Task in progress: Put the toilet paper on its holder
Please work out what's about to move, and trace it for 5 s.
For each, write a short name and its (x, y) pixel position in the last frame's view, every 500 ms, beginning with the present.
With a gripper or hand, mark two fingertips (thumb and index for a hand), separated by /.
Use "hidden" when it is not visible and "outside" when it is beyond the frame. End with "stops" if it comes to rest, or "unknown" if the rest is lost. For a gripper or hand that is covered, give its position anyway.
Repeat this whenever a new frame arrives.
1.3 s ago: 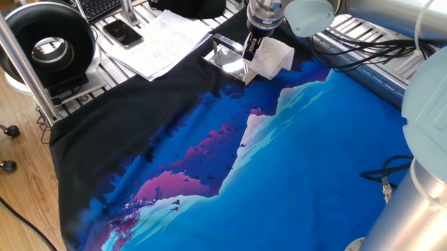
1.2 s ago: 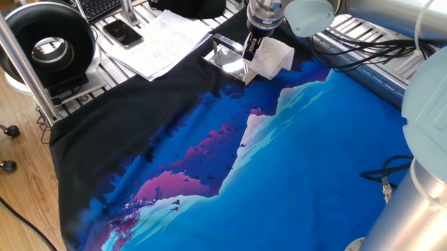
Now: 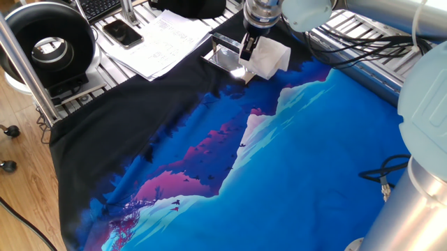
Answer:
white toilet paper roll: (265, 56) (262, 55) (257, 55) (253, 55) (253, 55) (253, 54) (253, 54) (253, 53) (254, 52) (255, 50) (254, 47)
chrome toilet paper holder: (230, 59) (228, 57) (224, 56) (221, 54) (221, 54) (221, 54) (221, 54) (223, 55) (225, 55) (228, 56) (234, 56)
human hand: outside outside outside outside outside (179, 25)/(200, 26) (186, 35)/(206, 32) (188, 38)/(208, 34) (189, 41)/(208, 34) (191, 43)/(209, 35) (195, 46)/(213, 38)
gripper: (246, 55)/(250, 45) (243, 54)/(247, 44) (239, 53)/(243, 43) (235, 53)/(240, 42) (235, 53)/(239, 42) (236, 54)/(239, 44) (236, 53)/(239, 44) (236, 53)/(240, 39) (236, 54)/(241, 36) (236, 51)/(240, 35) (235, 49)/(239, 33)

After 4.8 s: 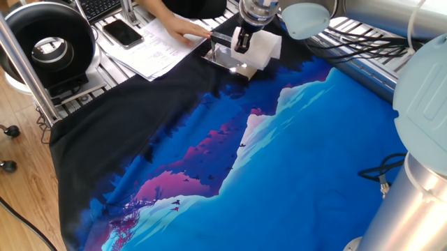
chrome toilet paper holder: (232, 56) (238, 57) (247, 61) (250, 62) stops
human hand: (193, 45)/(211, 37) (198, 47)/(215, 38) (206, 50)/(223, 41) (189, 33)/(203, 32) (178, 23)/(191, 26) outside outside outside outside outside outside
gripper: (235, 50)/(239, 34) (234, 49)/(239, 33) (234, 47)/(238, 32) (234, 46)/(238, 31) (232, 49)/(238, 31) (231, 56)/(238, 32) (230, 56)/(235, 46) (233, 51)/(233, 51) (228, 50)/(229, 49) (232, 65)/(232, 65) (231, 70)/(231, 69)

